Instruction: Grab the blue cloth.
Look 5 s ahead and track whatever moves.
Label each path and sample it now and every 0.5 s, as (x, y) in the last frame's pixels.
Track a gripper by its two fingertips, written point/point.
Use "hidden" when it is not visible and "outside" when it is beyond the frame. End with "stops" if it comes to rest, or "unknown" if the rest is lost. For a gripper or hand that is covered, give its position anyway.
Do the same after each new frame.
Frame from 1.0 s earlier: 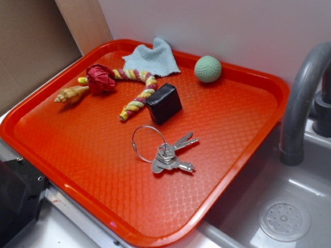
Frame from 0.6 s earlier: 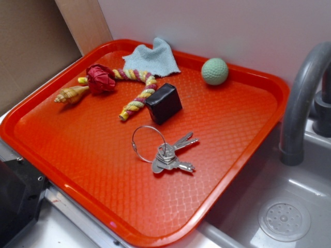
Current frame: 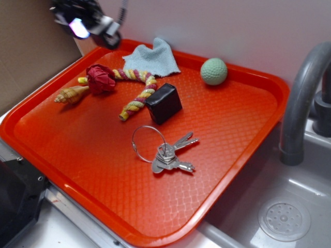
light blue cloth: (152, 59) (152, 59) (152, 59) (152, 59) (152, 60) (152, 61) (153, 61) (153, 62) (154, 62) (152, 62) (136, 60)
multicolored twisted rope: (129, 88) (129, 88) (129, 88) (129, 88) (129, 88) (129, 88) (129, 88) (130, 88) (131, 87) (131, 88) (121, 100)
crumpled red paper: (100, 79) (100, 79) (100, 79) (100, 79) (100, 79) (100, 79) (100, 79) (101, 79) (102, 78) (102, 78) (97, 86)
black robot gripper: (79, 38)/(111, 48) (105, 49)/(135, 62) (116, 56)/(148, 69) (128, 63)/(161, 76) (136, 66)/(169, 77) (139, 64)/(170, 72) (142, 61)/(171, 67) (146, 63)/(169, 68) (150, 63)/(167, 68) (149, 63)/(162, 67) (129, 53)/(141, 56)

